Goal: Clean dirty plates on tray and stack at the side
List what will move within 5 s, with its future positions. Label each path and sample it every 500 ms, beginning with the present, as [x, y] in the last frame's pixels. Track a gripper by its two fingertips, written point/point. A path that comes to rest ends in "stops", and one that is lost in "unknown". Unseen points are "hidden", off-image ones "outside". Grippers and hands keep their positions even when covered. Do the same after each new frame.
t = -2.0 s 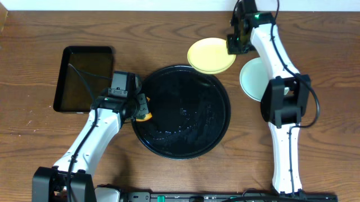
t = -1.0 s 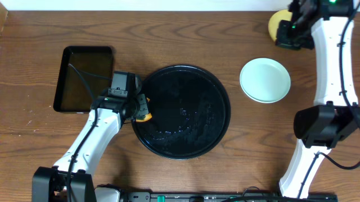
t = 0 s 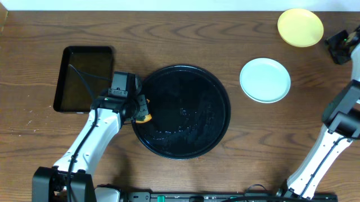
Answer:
yellow plate: [300, 27] [301, 33] [302, 38] [299, 45] [294, 48] [282, 57] [260, 76] [258, 86] stops
pale green plate: [265, 80] [265, 80] [265, 80] [263, 82] [260, 86] stops
green and orange sponge: [143, 112] [143, 112] [143, 112] [143, 112] [143, 112] [143, 112] [143, 112] [143, 112] [143, 101] hidden hidden
robot's left gripper: [146, 100]/[147, 100] [146, 101]/[147, 100] [146, 101]/[147, 100] [146, 101]/[147, 100] [146, 101]/[147, 100] [146, 101]/[147, 100] [146, 101]/[147, 100] [146, 101]/[147, 100] [147, 90]/[148, 90] [91, 67]/[92, 67] [75, 72]/[78, 70]
robot's right gripper: [327, 41]/[333, 53] [306, 38]/[312, 47] [312, 53]/[315, 58] [310, 73]/[310, 73] [314, 69]/[314, 69] [303, 68]/[303, 68] [286, 80]/[286, 80] [278, 84]/[290, 89] [260, 69]/[275, 73] [201, 71]/[225, 66] [158, 90]/[181, 79]

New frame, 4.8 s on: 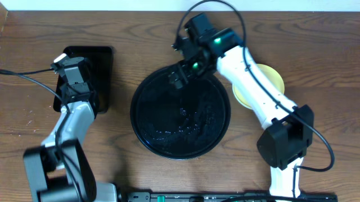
robot's left gripper: [76, 66]/[77, 66] [70, 78]/[84, 69] [61, 64]/[81, 52] [79, 85]/[98, 74] [84, 96]/[103, 84] stops
robot's right gripper: [169, 83]/[193, 74] [153, 94]/[176, 82] [174, 82]/[202, 71] [236, 96]/[274, 87] [240, 102]/[279, 92] [240, 102]/[279, 92] [246, 95]/[285, 87] [258, 107]/[290, 102] [259, 111]/[290, 105] [267, 113]/[298, 113] [269, 115]/[301, 115]

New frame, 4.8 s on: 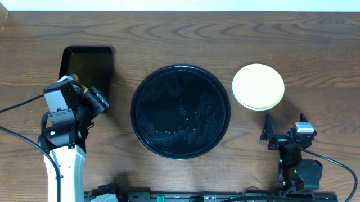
robot's left gripper: [84, 96]/[103, 84] [84, 96]/[103, 84] [84, 96]/[103, 84] [87, 104]/[106, 91] [98, 112]/[119, 105] [107, 113]/[128, 112] [107, 116]/[129, 116] [101, 111]/[125, 112] [102, 110]/[127, 112] [101, 110]/[125, 111] [97, 110]/[128, 111]

